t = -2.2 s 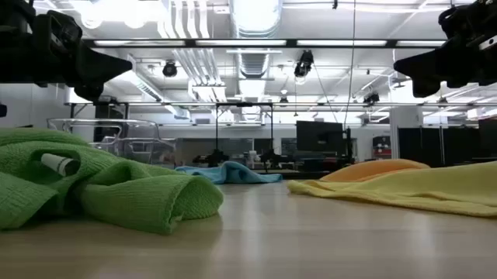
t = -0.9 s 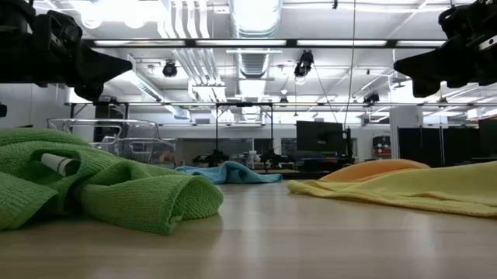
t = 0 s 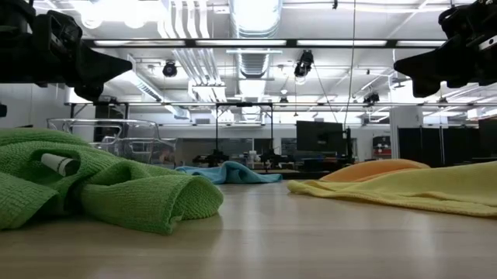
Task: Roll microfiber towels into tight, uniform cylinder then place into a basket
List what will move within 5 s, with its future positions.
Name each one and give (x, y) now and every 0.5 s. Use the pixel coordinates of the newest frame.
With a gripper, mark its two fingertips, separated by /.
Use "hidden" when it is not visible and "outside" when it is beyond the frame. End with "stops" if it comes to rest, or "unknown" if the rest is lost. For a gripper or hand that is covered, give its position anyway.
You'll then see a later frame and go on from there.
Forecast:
robot's left gripper: (135, 78)/(135, 78) (135, 78)/(135, 78) (135, 78)/(135, 78) (135, 78)/(135, 78) (156, 47)/(156, 47) (225, 100)/(229, 103) (210, 154)/(209, 157) (198, 151)/(199, 152) (193, 163)/(191, 166) (187, 164)/(184, 166) (182, 169)/(179, 172)

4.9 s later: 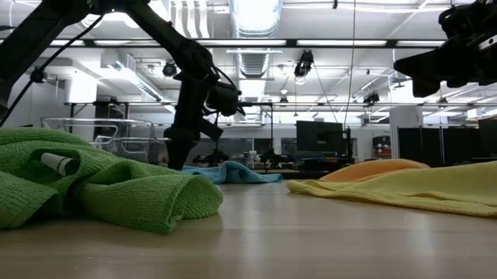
yellow microfiber towel: (415, 188) (415, 188) (415, 188) (415, 188) (415, 188) (415, 188) (415, 188) (385, 185) (354, 181) (329, 178) (329, 176)
robot's left gripper: (180, 169)/(176, 172) (180, 168)/(177, 170) (190, 158)/(190, 158) (212, 128)/(212, 128) (220, 131)/(220, 131) (276, 151)/(276, 151) (381, 166)/(381, 166) (351, 189)/(351, 189) (276, 174)/(276, 174) (330, 121)/(330, 121) (347, 172)/(347, 172)

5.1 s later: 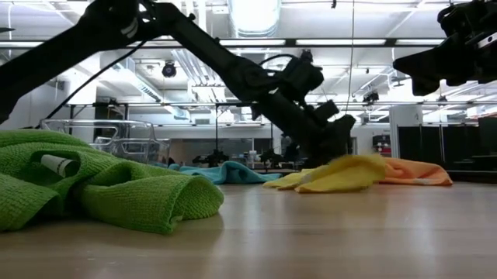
green microfiber towel: (99, 181) (99, 181) (99, 181) (99, 181) (99, 181) (99, 181) (99, 181) (101, 178) (176, 155) (299, 120) (212, 76)
robot's left gripper: (348, 168)/(348, 168) (320, 150)/(320, 150) (302, 89)/(302, 89) (193, 77)/(191, 75) (150, 120)/(110, 119) (104, 141)/(52, 145) (78, 159)/(21, 166) (72, 157)/(68, 158) (252, 23)/(252, 23) outside outside

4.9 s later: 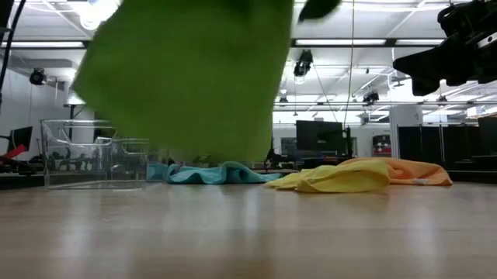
green microfiber towel: (190, 71) (300, 95) (308, 124) (293, 149) (289, 148) (287, 152) (284, 151) (284, 151) (282, 151) (273, 154) (268, 153)
robot's left gripper: outside outside outside (221, 37)/(221, 37) (191, 44)/(191, 44) (196, 34)/(196, 34) (192, 33)/(192, 33) (191, 36)/(191, 36) (192, 32)/(192, 32) (193, 36)/(193, 36) (192, 40)/(192, 40)
robot's right gripper: (394, 66)/(394, 66) (394, 66)/(394, 66) (394, 66)/(394, 66) (394, 66)/(394, 66) (394, 63)/(394, 63) (401, 37)/(401, 37) (332, 96)/(332, 97) (307, 131)/(303, 133) (299, 90)/(299, 90) (252, 104)/(252, 104) (325, 131)/(325, 131)

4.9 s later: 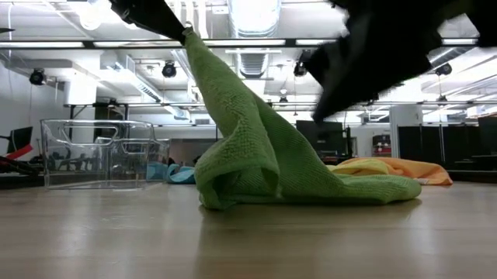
green microfiber towel: (272, 154) (252, 150) (234, 149) (222, 156) (217, 159) (213, 158) (211, 157) (224, 151) (270, 136) (303, 106) (266, 54)
robot's left gripper: (192, 40)/(192, 40) (199, 31)/(199, 31) (202, 26)/(202, 26) (203, 35)/(203, 35) (214, 40)/(214, 40) (219, 29)/(219, 29) (219, 26)/(219, 26) (217, 20)/(217, 20) (211, 3)/(211, 3) outside outside
robot's right gripper: (321, 125)/(321, 125) (309, 166)/(294, 163) (225, 196)/(216, 177) (176, 156)/(181, 148) (147, 112)/(156, 122) (127, 146)/(139, 156) (125, 166)/(133, 174) (186, 184)/(186, 184) (313, 98)/(313, 98) (333, 15)/(333, 15) outside

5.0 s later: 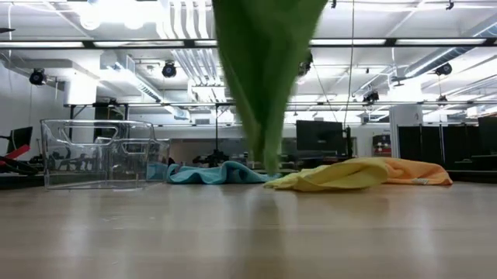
green microfiber towel: (266, 54) (258, 79) (274, 78) (284, 84) (292, 98) (300, 117) (305, 124) (300, 134) (302, 158) (303, 169) (304, 170)
yellow microfiber towel: (330, 177) (330, 177) (330, 177) (330, 177) (330, 178) (336, 179) (349, 180) (357, 181) hidden hidden hidden
robot's left gripper: outside outside outside outside (170, 0)/(170, 0) (148, 75)/(148, 75) (97, 41)/(97, 41) (148, 87)/(148, 87) (175, 129)/(175, 129) (186, 138)/(186, 138) (195, 144)/(195, 144)
robot's right gripper: outside outside (347, 4)/(347, 4) (360, 11)/(360, 11) (414, 24)/(414, 24) outside outside outside (398, 131)/(398, 131) (395, 150)/(395, 150) (386, 147)/(386, 147)

